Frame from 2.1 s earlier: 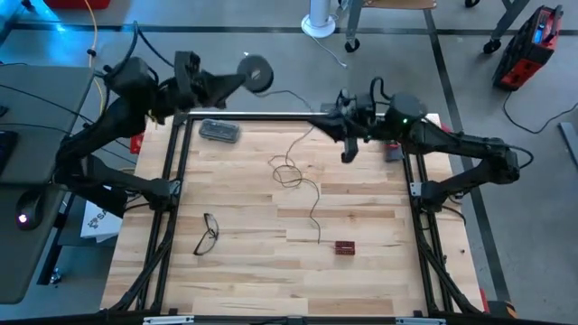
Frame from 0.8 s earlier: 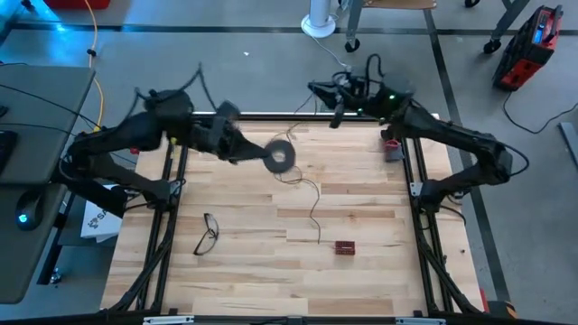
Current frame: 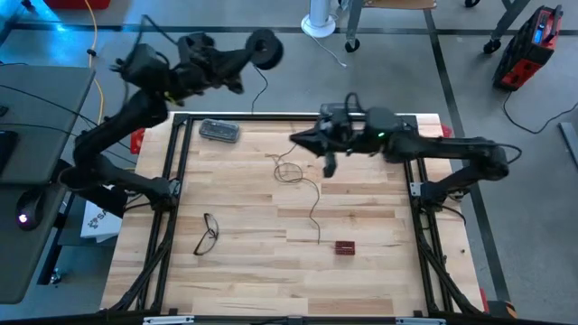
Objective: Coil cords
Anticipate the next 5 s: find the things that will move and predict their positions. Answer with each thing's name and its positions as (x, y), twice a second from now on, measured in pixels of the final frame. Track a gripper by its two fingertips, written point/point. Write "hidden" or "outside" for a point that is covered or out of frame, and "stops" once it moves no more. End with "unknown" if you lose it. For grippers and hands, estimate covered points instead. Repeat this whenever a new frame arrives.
black wire spool: (265, 49) (284, 115) (258, 151) (214, 54) (270, 48) (296, 127) (262, 164) (207, 36) (262, 92) (272, 124) (254, 141)
thin black cord: (285, 161) (287, 179) (296, 154) (304, 147) (287, 156) (286, 179) (295, 158) (293, 143) (289, 167) (291, 170) (297, 160)
robot's left gripper: (255, 54)/(255, 54) (271, 116)/(271, 116) (247, 147)/(247, 147) (210, 57)/(210, 57) (260, 54)/(260, 54) (284, 129)/(284, 129) (251, 157)/(251, 157) (204, 42)/(204, 42) (260, 70)/(260, 70) (277, 158)/(277, 158) (244, 133)/(244, 133)
robot's right gripper: (288, 137)/(288, 137) (274, 124)/(274, 124) (327, 73)/(327, 73) (354, 100)/(354, 100) (288, 148)/(288, 148) (283, 127)/(283, 127) (317, 81)/(317, 81) (333, 115)/(333, 115) (286, 142)/(286, 142) (293, 105)/(293, 105) (334, 92)/(334, 92)

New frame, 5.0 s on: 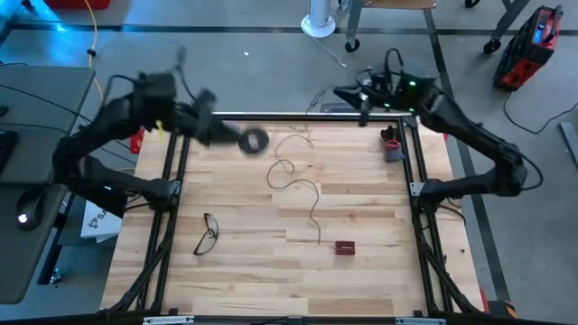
black wire spool: (254, 141) (250, 43) (235, 0) (226, 2) (229, 6) (260, 26) (281, 35) (285, 37) stops
thin black cord: (297, 160) (291, 154) (282, 152) (279, 150) (272, 152) (281, 161) (286, 164) stops
robot's left gripper: (244, 133)/(244, 133) (239, 29)/(239, 29) outside (209, 1)/(209, 1) (216, 8)/(216, 8) (248, 32)/(248, 32) (272, 41)/(272, 41) (272, 42)/(272, 42) stops
robot's right gripper: (334, 92)/(334, 92) (322, 141)/(322, 141) (288, 173)/(288, 173) (289, 166)/(289, 166) (307, 157)/(310, 144) (281, 127)/(286, 111) (278, 133)/(284, 117) (278, 133)/(281, 124) (279, 137)/(283, 124) (280, 122)/(287, 110) (278, 120)/(283, 107)

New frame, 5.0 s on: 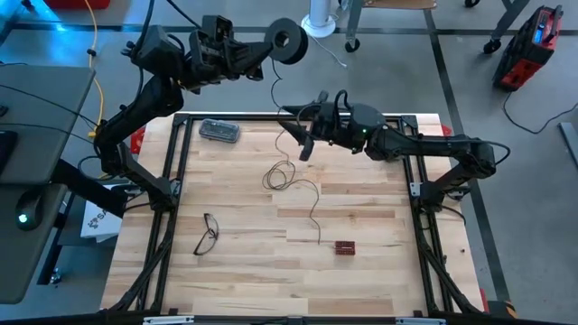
black wire spool: (286, 42) (295, 54) (291, 48) (291, 49) (291, 49) (291, 49) (284, 82) (275, 124) (263, 141) (237, 59) (236, 10)
thin black cord: (286, 166) (288, 168) (285, 168) (286, 168) (287, 168) (287, 168) (289, 165) (292, 162) (294, 159) (293, 154) (290, 154)
robot's left gripper: (273, 45)/(273, 45) (282, 57)/(282, 57) (277, 52)/(276, 52) (277, 52)/(277, 52) (277, 52)/(277, 52) (277, 52)/(277, 52) (274, 51)/(274, 51) (277, 142)/(277, 142) (249, 151)/(249, 151) (216, 66)/(216, 66) (233, 7)/(233, 7)
robot's right gripper: (278, 120)/(283, 107) (278, 118)/(283, 106) (278, 121)/(282, 110) (278, 120)/(281, 110) (279, 119)/(281, 111) (279, 118)/(281, 112) (281, 120)/(281, 120) (285, 107)/(285, 107) (325, 54)/(325, 54) (344, 75)/(344, 75) (302, 132)/(302, 132)

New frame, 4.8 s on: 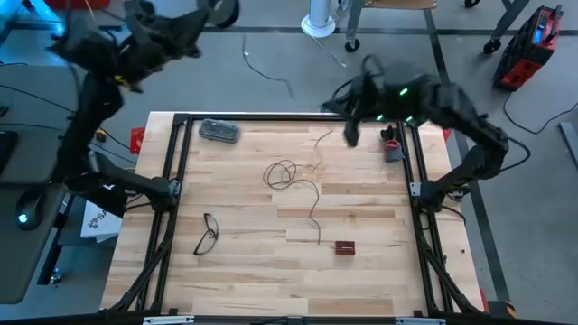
black wire spool: (221, 10) (258, 11) (271, 37) (281, 49) (283, 50) stops
thin black cord: (292, 151) (288, 159) (286, 164) stops
robot's left gripper: (213, 11)/(213, 11) (250, 8)/(250, 8) (256, 42)/(256, 42) (270, 54)/(270, 54) stops
robot's right gripper: (323, 109)/(323, 109) (289, 146)/(289, 146) (287, 137)/(291, 123) (301, 97)/(310, 75) (288, 105)/(294, 83) (280, 108)/(286, 88) (272, 111)/(277, 94) (274, 106)/(275, 99) (273, 108)/(275, 101) (273, 109)/(275, 103) (271, 112)/(271, 111)

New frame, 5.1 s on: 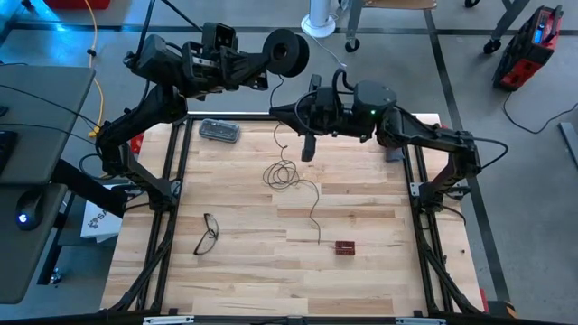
black wire spool: (286, 53) (293, 95) (281, 86) (256, 17) (279, 55) (279, 117) (208, 0) (268, 48) (244, 34) (224, 21) hidden
thin black cord: (286, 169) (289, 169) (295, 161) (293, 158) (288, 167) (295, 163) (294, 144) (283, 168) (294, 156) (303, 148) (291, 149)
robot's left gripper: (272, 57)/(271, 57) (271, 86)/(271, 85) (270, 97)/(270, 97) (237, 8)/(237, 8) (269, 55)/(269, 55) (264, 112)/(264, 112) outside (254, 53)/(254, 53) (247, 103)/(247, 103) (215, 22)/(215, 22) outside
robot's right gripper: (271, 111)/(271, 111) (277, 101)/(277, 101) (321, 58)/(321, 58) (319, 100)/(319, 100) (269, 113)/(269, 113) (314, 71)/(314, 71) (330, 98)/(330, 98) (271, 125)/(271, 125) (311, 74)/(311, 74) (354, 93)/(354, 93) (320, 138)/(320, 138)

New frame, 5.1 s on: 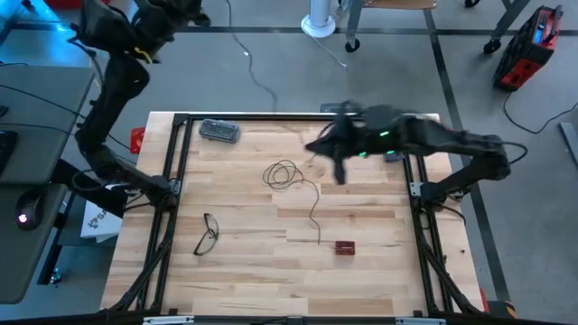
black wire spool: hidden (247, 52) (263, 91) (248, 103) (237, 75) (244, 45) (253, 52) (270, 64) (288, 76) (302, 85) (302, 84)
thin black cord: (286, 148) (288, 164) (295, 165) (308, 161) (311, 159) (306, 159) (296, 165) (297, 169) (298, 173) stops
robot's left gripper: outside (238, 41)/(238, 41) (262, 135)/(262, 135) (230, 93)/(230, 93) (233, 114)/(233, 114) (234, 44)/(234, 44) (244, 57)/(244, 57) (286, 87)/(286, 87) (291, 90)/(291, 90) stops
robot's right gripper: (305, 147)/(305, 147) (291, 144)/(291, 144) (325, 90)/(325, 90) (383, 82)/(383, 82) (421, 96)/(421, 96) (384, 126)/(384, 126) (345, 159)/(345, 145) (296, 118)/(299, 103) (294, 127)/(295, 112) (289, 128)/(290, 118) (288, 128)/(289, 120)

